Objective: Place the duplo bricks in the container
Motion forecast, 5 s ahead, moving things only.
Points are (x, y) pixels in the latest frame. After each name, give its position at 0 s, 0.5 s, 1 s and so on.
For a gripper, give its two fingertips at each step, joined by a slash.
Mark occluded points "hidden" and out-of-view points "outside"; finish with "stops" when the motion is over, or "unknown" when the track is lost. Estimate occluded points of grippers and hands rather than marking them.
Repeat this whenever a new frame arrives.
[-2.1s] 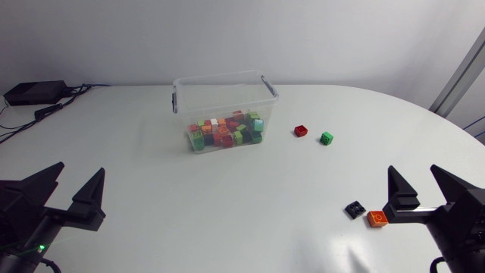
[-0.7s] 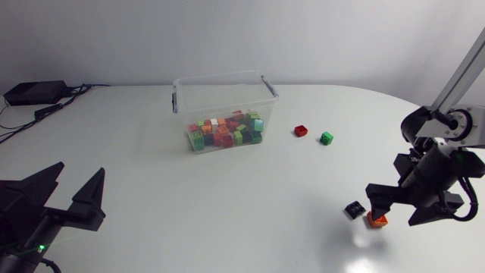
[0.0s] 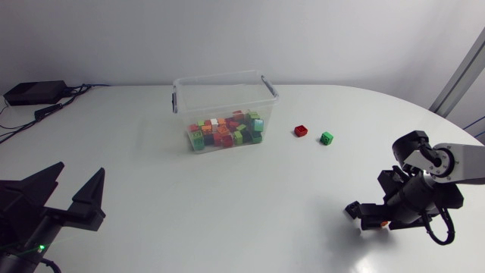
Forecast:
orange duplo brick: (377, 219) (378, 219) (364, 189) (314, 130) hidden (246, 131) stops
robot's right gripper: (359, 231)/(389, 231) (366, 221)/(382, 220) (378, 194)/(390, 192) (302, 135)/(313, 133) (252, 91)/(262, 89) (234, 87)/(255, 82) (280, 71)/(309, 68) (293, 124)/(314, 119) (290, 132)/(310, 126) (294, 136)/(307, 131) (304, 123)/(311, 120)

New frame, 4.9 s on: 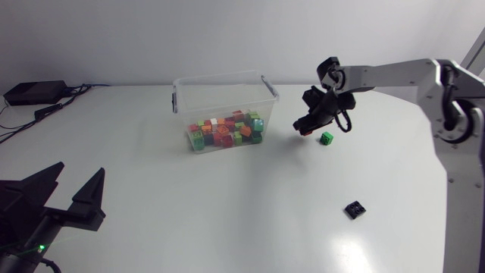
red duplo brick: (306, 130) hidden hidden (231, 130) stops
green duplo brick: (327, 139) (327, 139) (327, 139) (327, 139) (327, 139) (327, 139) (327, 139) (327, 139) (331, 134) (284, 74) hidden
robot's right gripper: (301, 135)/(308, 133) (260, 68)/(270, 64) (224, 94)/(236, 89) (294, 63)/(324, 57) (321, 132)/(344, 124) (319, 143)/(338, 136) (318, 143)/(334, 136) (319, 146)/(328, 142) (324, 144)/(328, 142) (276, 78)/(283, 75) (234, 86)/(241, 84)

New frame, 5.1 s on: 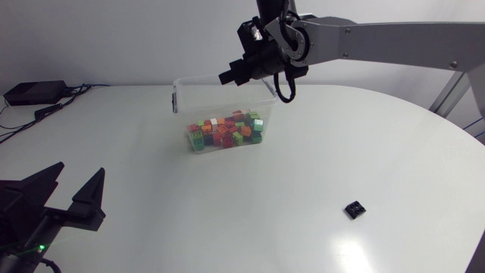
black duplo brick: (355, 210) (355, 210) (355, 210) (355, 210) (355, 210) (345, 185) (298, 135) (231, 77) (222, 134) stops
robot's right gripper: (232, 80)/(239, 77) (234, 86)/(259, 76) (334, 167)/(364, 153) (348, 210)/(374, 197) (348, 217)/(365, 209) (349, 213)/(358, 208) (284, 122)/(294, 117) (233, 83)/(243, 80) (219, 75)/(235, 70) (265, 95)/(295, 87) (345, 225)/(363, 198)

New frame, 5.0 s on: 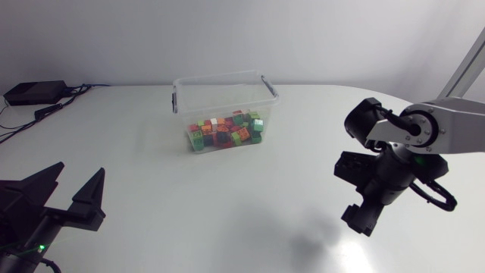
white duplo brick: hidden hidden hidden hidden hidden (264, 113) (230, 80) (221, 98) (212, 116) stops
robot's right gripper: (350, 231)/(366, 203) outside/(376, 252) outside/(383, 269) outside (340, 193)/(346, 183) (248, 114)/(257, 109) (226, 60)/(237, 58) (233, 74)/(260, 68) (351, 56)/(385, 52) (391, 101)/(432, 98) (414, 119)/(464, 115)

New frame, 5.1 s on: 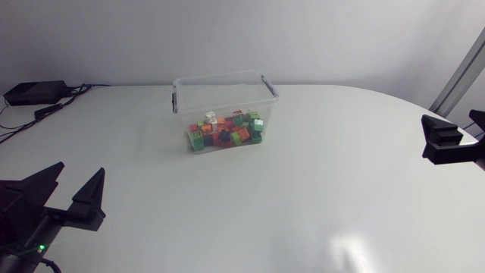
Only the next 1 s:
robot's right gripper: (414, 121)/(465, 117) (394, 154)/(441, 151) (378, 171)/(421, 170)

